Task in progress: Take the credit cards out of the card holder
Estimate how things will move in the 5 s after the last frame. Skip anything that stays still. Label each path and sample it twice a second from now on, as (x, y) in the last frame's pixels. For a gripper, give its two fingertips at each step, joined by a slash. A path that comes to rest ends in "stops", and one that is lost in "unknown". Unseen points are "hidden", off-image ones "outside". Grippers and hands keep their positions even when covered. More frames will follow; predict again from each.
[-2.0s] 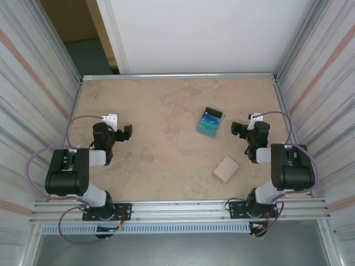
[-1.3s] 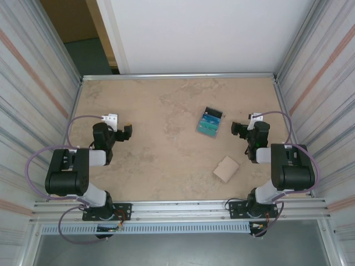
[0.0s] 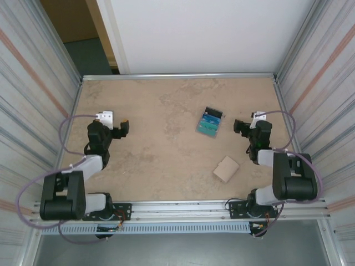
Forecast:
pale pink card holder: (226, 169) (226, 169) (226, 169) (226, 169) (226, 169) (226, 169) hidden hidden (219, 162) (219, 162) hidden
robot's left gripper: (105, 117)/(124, 118) (133, 119)/(151, 121) (194, 141)/(208, 149) (216, 158)/(226, 172) (220, 162)/(230, 178) (222, 160)/(232, 176) (222, 161)/(233, 176) (223, 163)/(232, 177) (212, 157)/(218, 173) (211, 155)/(220, 172) (211, 157)/(221, 173)
robot's right gripper: (241, 119)/(259, 122) (247, 118)/(266, 124) (250, 121)/(269, 130) (256, 122)/(276, 132) (259, 124)/(278, 135) (260, 126)/(279, 137) (260, 127)/(278, 138) (259, 127)/(278, 139) stops

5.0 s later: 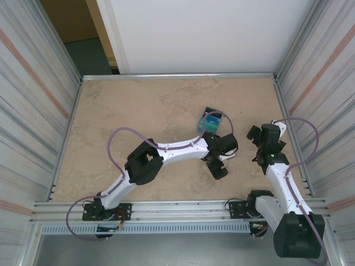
pale pink card holder: hidden hidden hidden hidden (213, 140) (210, 141) (206, 137) (200, 134) (197, 134) (195, 132) (194, 128)
robot's left gripper: (211, 157)/(221, 173) (210, 158)/(220, 174) (207, 156)/(215, 166) (203, 145)/(212, 155) (205, 136)/(214, 145) (208, 139)/(216, 150) (195, 128)/(208, 146) (185, 129)/(192, 144) (192, 136)/(194, 147) (193, 139)/(193, 141) (190, 126)/(191, 128)
robot's right gripper: (258, 129)/(276, 140) (257, 129)/(275, 140) (253, 130)/(270, 141) (230, 137)/(240, 147) (215, 139)/(223, 144) (212, 134)/(214, 136) (210, 130)/(211, 130) (202, 125)/(203, 124) (194, 126)/(195, 125) (193, 126)/(194, 123) (198, 116)/(207, 115)

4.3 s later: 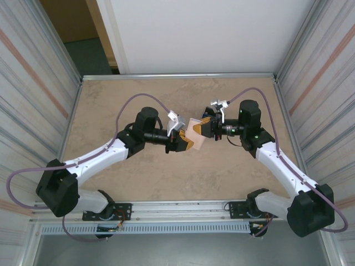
pale pink card holder: (195, 134) (194, 130) (193, 126) (192, 122) (193, 120) (193, 121) (192, 122) (191, 124) (190, 125) (188, 127) (184, 122)
robot's left gripper: (193, 139)/(194, 143) (191, 132)/(192, 134) (189, 124)/(191, 126) (188, 120)/(189, 122) (187, 119)/(189, 121) (185, 117)/(193, 128) (175, 115)/(189, 132) (173, 116)/(183, 128) (183, 130)/(185, 136) (184, 130)/(185, 131) (177, 124)/(178, 125)
robot's right gripper: (194, 126)/(194, 124) (194, 120)/(201, 116) (210, 108)/(222, 114) (197, 110)/(210, 118) (196, 111)/(203, 117) (200, 112)/(201, 114) (203, 112)/(205, 113) (196, 126)/(197, 125) (195, 129)/(195, 128) (194, 128)/(197, 121) (189, 115)/(200, 115)

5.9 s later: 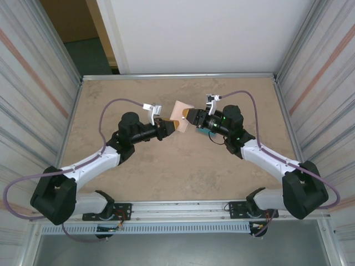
pale pink card holder: (181, 116) (182, 122) (184, 124) (182, 125) (180, 124) (173, 118) stops
robot's left gripper: (177, 121)/(179, 122) (174, 122)/(179, 126) (174, 128)/(178, 133) (177, 130)/(179, 133) (178, 129)/(179, 130) (172, 123)/(173, 123) stops
robot's right gripper: (184, 110)/(186, 110) (185, 116)/(186, 116) (186, 117)/(187, 117) (183, 118)/(184, 117) (183, 117)/(186, 116) (181, 119)/(187, 119) (175, 118)/(180, 117) (172, 118)/(179, 116) (175, 117)/(179, 116) stops

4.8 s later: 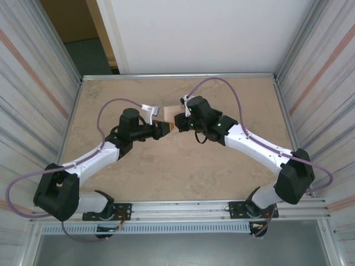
robot's left gripper: (172, 124)/(174, 124) (172, 124)/(174, 125) (172, 124)/(174, 125) (173, 125)/(174, 125) (173, 125)/(174, 126) (173, 126)/(174, 127) (174, 126)/(175, 127) (175, 127)/(176, 128) (176, 127)/(176, 129) (175, 124)/(177, 130) (177, 124)/(183, 134)
robot's right gripper: (177, 117)/(179, 117) (177, 117)/(178, 117) (178, 117)/(179, 116) (179, 117)/(179, 117) (186, 116)/(186, 116) (187, 117)/(196, 117) (186, 119)/(193, 117) (186, 119)/(189, 117) (183, 122)/(184, 120) (182, 124)/(183, 124) (188, 121)/(189, 120)

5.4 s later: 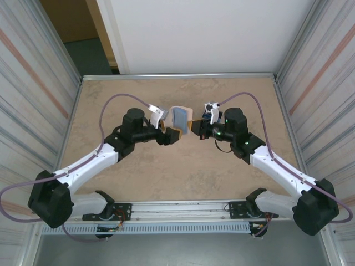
robot's left gripper: (173, 123)/(182, 130) (172, 122)/(173, 123) (173, 123)/(174, 123) (177, 123)/(177, 124) (179, 124)/(179, 124) (180, 124)/(180, 125) (179, 124)/(179, 124) (179, 123)/(182, 125) (179, 121)/(185, 127) (179, 122)/(180, 123) (178, 125)/(179, 126)
robot's right gripper: (189, 122)/(189, 121) (189, 122)/(190, 122) (186, 124)/(186, 123) (180, 125)/(186, 122) (180, 126)/(189, 121) (182, 125)/(188, 121) (186, 123)/(187, 122) (188, 122)/(189, 122) (190, 121)/(190, 120) (189, 121)/(191, 120) (186, 122)/(197, 117)

